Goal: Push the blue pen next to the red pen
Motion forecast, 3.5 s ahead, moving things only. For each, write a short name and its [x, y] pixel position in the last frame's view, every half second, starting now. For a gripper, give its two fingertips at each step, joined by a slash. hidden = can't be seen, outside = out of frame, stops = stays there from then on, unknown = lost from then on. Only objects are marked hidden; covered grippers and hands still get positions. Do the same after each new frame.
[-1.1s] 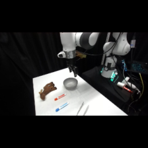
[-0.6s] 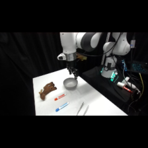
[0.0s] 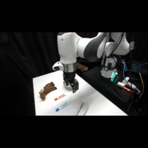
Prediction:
blue marker pen: [62, 107] [62, 107] [62, 107] [62, 107] [62, 106] [60, 103] [59, 100] [58, 97]
black robot gripper: [67, 86]/[74, 93] [67, 94]/[73, 101] [66, 102]/[72, 109] [65, 110]/[71, 116] [62, 108]/[68, 115] [61, 101]/[66, 107] [59, 93]/[64, 99] [57, 86]/[62, 91]

